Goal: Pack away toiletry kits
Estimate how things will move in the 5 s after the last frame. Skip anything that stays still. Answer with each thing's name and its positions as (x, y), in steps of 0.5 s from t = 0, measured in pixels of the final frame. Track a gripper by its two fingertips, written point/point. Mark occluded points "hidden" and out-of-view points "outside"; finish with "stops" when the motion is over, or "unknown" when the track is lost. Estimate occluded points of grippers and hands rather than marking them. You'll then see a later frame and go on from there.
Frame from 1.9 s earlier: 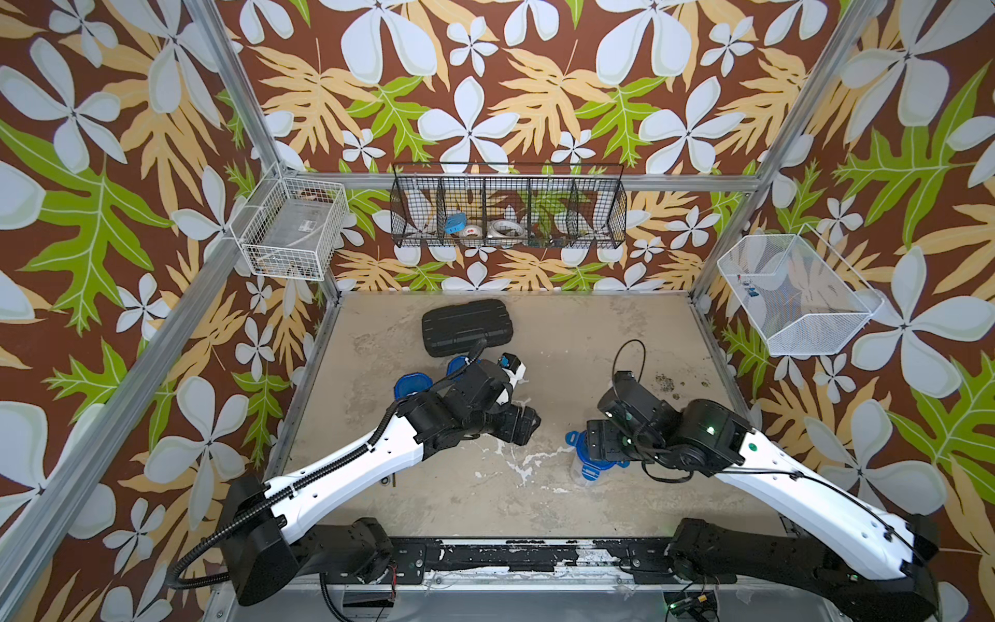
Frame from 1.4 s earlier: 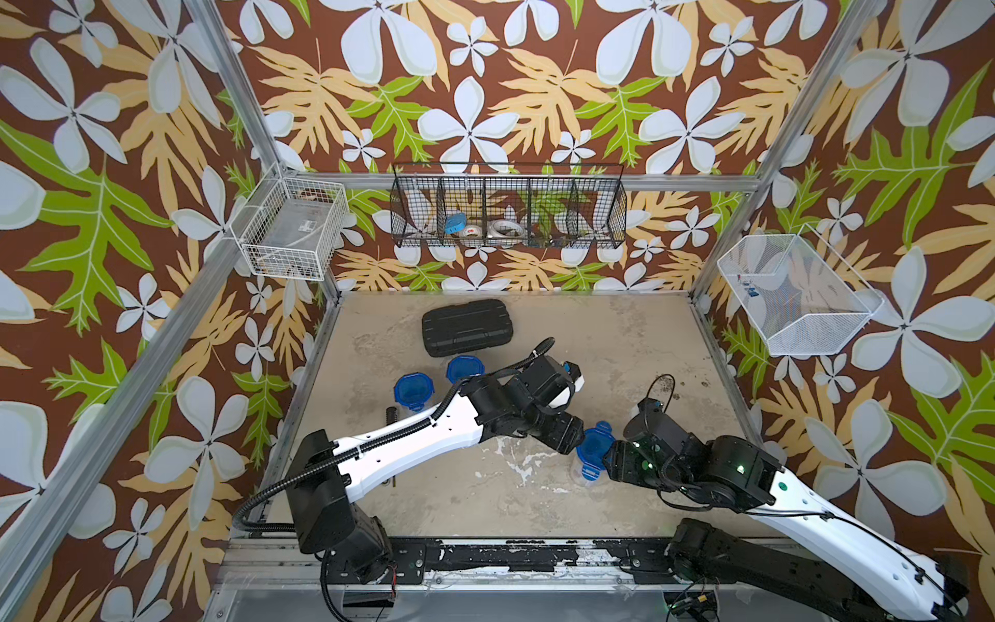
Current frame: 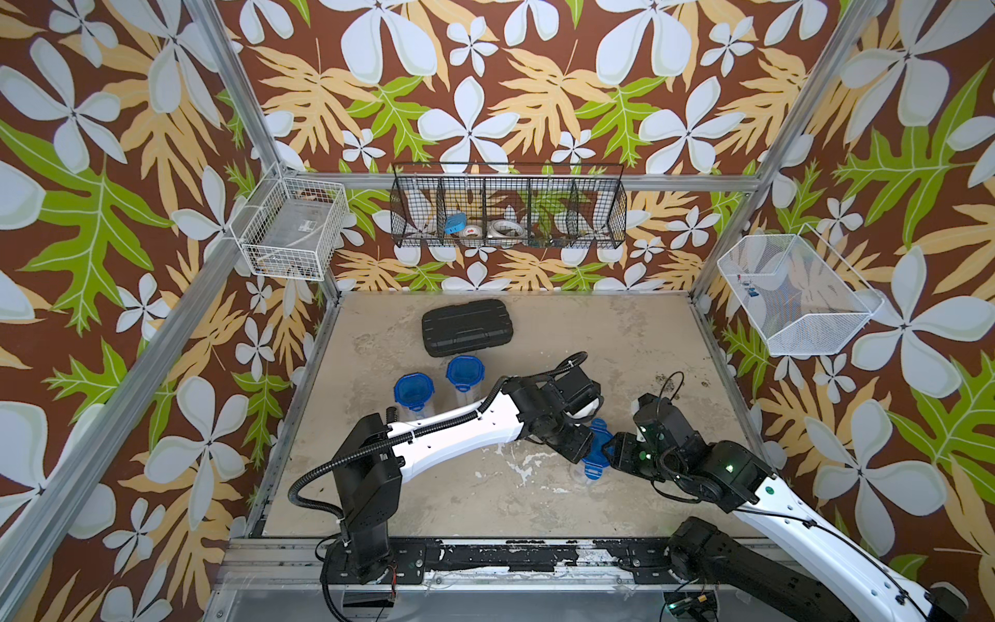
robot's left gripper: (569, 441)/(588, 454) (574, 448)/(592, 458) (574, 450)/(593, 459) (574, 455)/(592, 462) (577, 458)/(596, 465) (559, 455)/(580, 464) (559, 410)/(573, 414) (559, 422)/(573, 427) (550, 431)/(565, 437) (566, 405)/(587, 414) (575, 414)/(595, 424)
robot's right gripper: (602, 450)/(618, 455) (598, 447)/(613, 453) (598, 446)/(614, 452) (598, 448)/(614, 453) (598, 450)/(615, 455) (600, 454)/(627, 460) (614, 470)/(640, 476) (609, 462)/(634, 467) (613, 445)/(638, 451) (623, 442)/(651, 448) (617, 463)/(641, 468)

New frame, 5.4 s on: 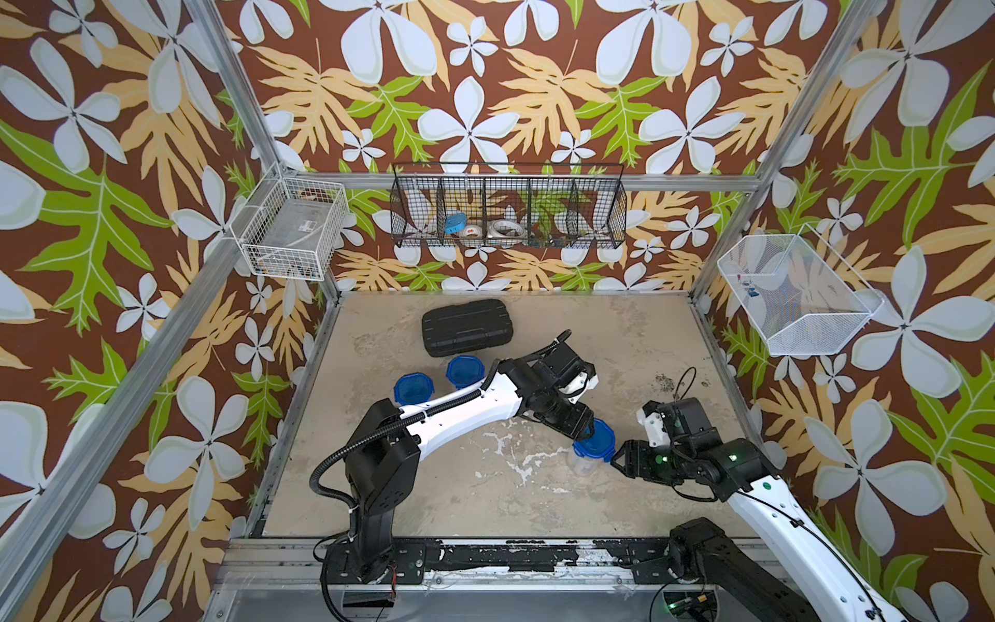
robot's left gripper: (574, 426)/(593, 436) (576, 436)/(594, 445) (563, 426)/(583, 434) (573, 421)/(593, 430) (577, 425)/(596, 434) (563, 404)/(585, 415) (581, 419)/(601, 431) (583, 421)/(603, 431) (571, 405)/(600, 420) (577, 422)/(603, 437) (573, 428)/(598, 441)

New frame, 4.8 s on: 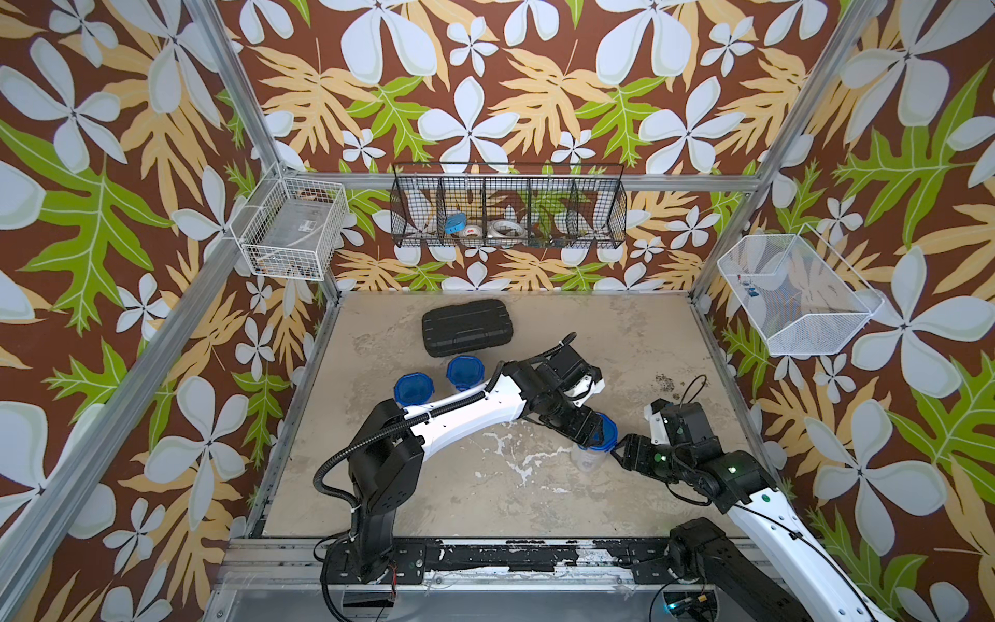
clear container with blue lid: (592, 442) (591, 442) (591, 443) (592, 444) (592, 445) (591, 444) (589, 443) (589, 443) (589, 443) (589, 442) (570, 424)
robot's left gripper: (578, 430)/(603, 443) (563, 420)/(588, 434) (582, 412)/(605, 424) (580, 424)/(603, 435) (583, 427)/(605, 438) (582, 421)/(609, 433) (576, 409)/(607, 427) (578, 407)/(613, 436) (586, 417)/(617, 451) (583, 424)/(610, 455) (567, 409)/(595, 437)
robot's right gripper: (611, 450)/(634, 459) (611, 450)/(634, 458) (612, 452)/(635, 459) (612, 453)/(635, 461) (611, 454)/(634, 462) (610, 454)/(632, 462) (609, 452)/(636, 462) (615, 453)/(653, 467) (624, 453)/(662, 469) (638, 437)/(679, 456) (637, 438)/(678, 456)

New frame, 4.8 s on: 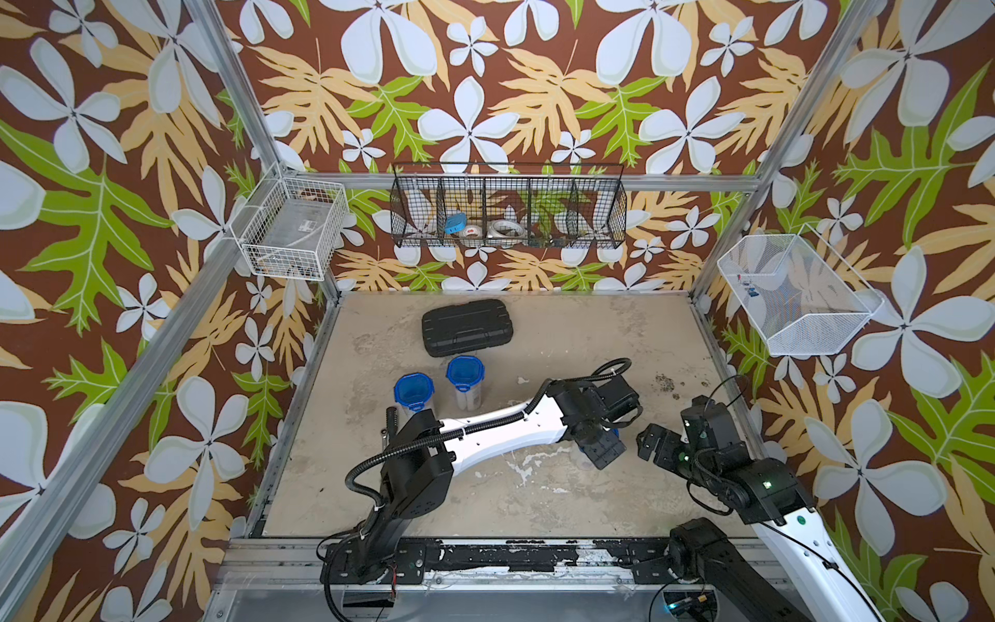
clear container with blue lid: (589, 440) (532, 390) (525, 384) stops
clear container with blue lid: (417, 400) (417, 400) (417, 400) (417, 400) (417, 400) (417, 400) (418, 402) (420, 405) (426, 415) (435, 433) (441, 448)
robot's left gripper: (583, 422)/(609, 453) (524, 375)/(555, 394) (510, 368)/(546, 385) (508, 357)/(545, 373) (445, 346)/(487, 350) (363, 363)/(400, 348) (354, 371)/(390, 356) (350, 371)/(386, 356) (352, 369)/(388, 355) (361, 381)/(398, 370) (367, 387)/(405, 379)
robot's right gripper: (639, 438)/(680, 456) (630, 431)/(672, 446) (628, 427)/(669, 440) (626, 420)/(667, 432) (643, 378)/(686, 390) (657, 366)/(699, 379) (638, 383)/(678, 388) (642, 382)/(683, 388) (643, 377)/(683, 384) (642, 373)/(682, 378) (632, 378)/(671, 378)

